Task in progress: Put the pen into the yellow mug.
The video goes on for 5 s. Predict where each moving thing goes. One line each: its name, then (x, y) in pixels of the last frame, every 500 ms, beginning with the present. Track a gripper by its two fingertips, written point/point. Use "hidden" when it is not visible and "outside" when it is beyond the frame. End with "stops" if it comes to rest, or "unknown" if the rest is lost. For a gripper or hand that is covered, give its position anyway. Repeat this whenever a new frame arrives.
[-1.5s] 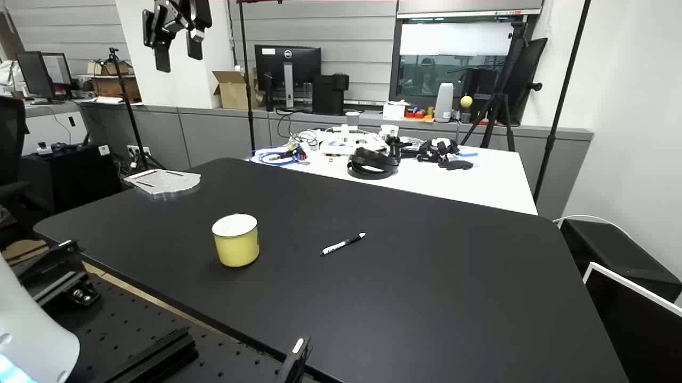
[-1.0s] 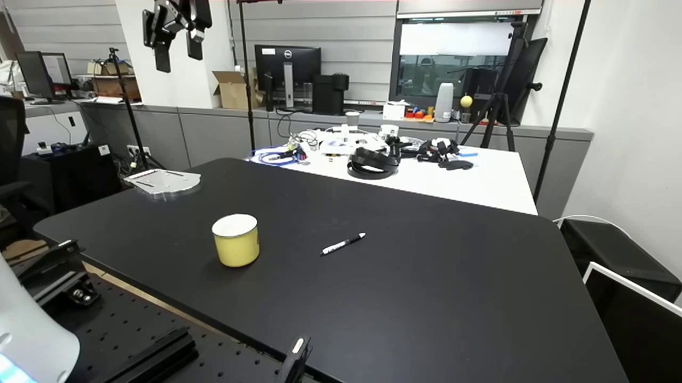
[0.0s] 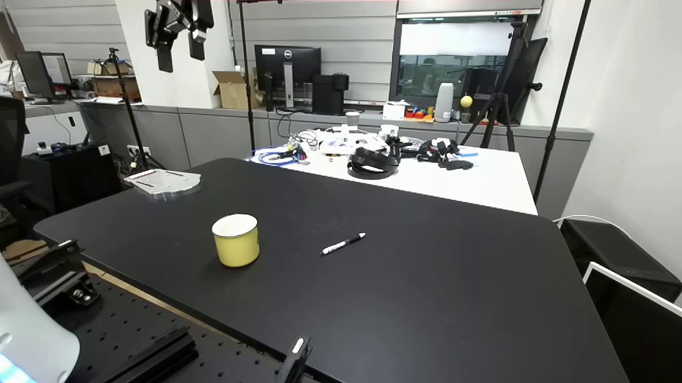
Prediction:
black two-finger gripper: (166, 71)/(198, 59) (221, 75)/(252, 67) (276, 78)/(306, 76) (328, 83)/(356, 86) (341, 115)/(364, 121) (346, 140)/(370, 148) (343, 165)/(367, 176) (339, 190)/(363, 202) (337, 205)/(361, 217) (337, 206)/(361, 217) (334, 211)/(359, 224)

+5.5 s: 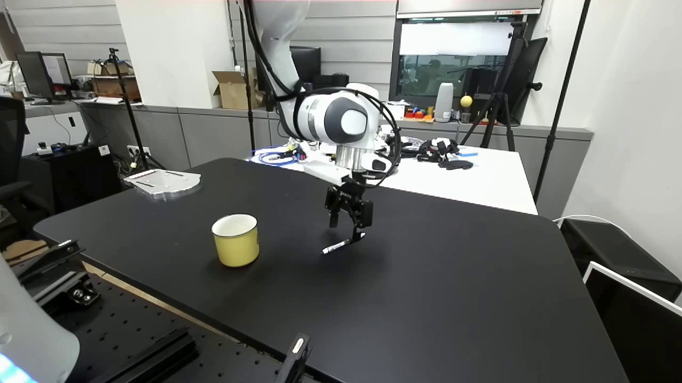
black and white pen: (343, 244) (342, 242) (342, 241) (340, 239) (331, 229) (310, 209) (288, 193) (267, 176) (250, 168) (240, 172) (232, 180)
black two-finger gripper: (332, 227)/(356, 240) (338, 230)/(354, 240) (343, 233)/(353, 240) (346, 234)/(351, 238) (338, 227)/(342, 231) (318, 211)/(323, 215) (295, 197)/(300, 201) (273, 184)/(277, 187) (254, 177)/(259, 180) (243, 181)/(247, 184) (234, 190)/(239, 194)

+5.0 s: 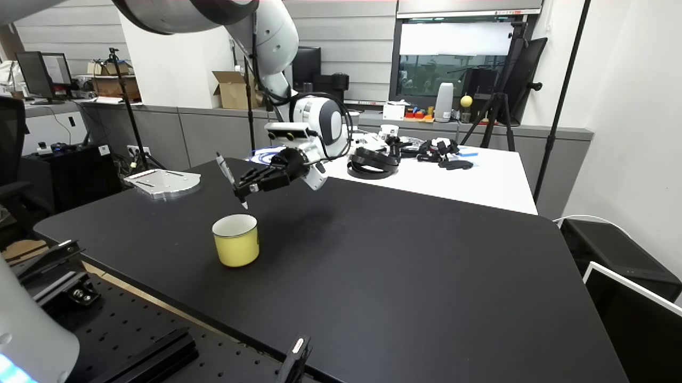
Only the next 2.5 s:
black and white pen: (232, 180) (227, 197) (227, 215) (232, 240) stops
black two-finger gripper: (234, 190)/(239, 194) (229, 206)/(234, 210) (225, 215)/(232, 220) (221, 213)/(238, 221) (225, 202)/(247, 211) (228, 191)/(256, 202)

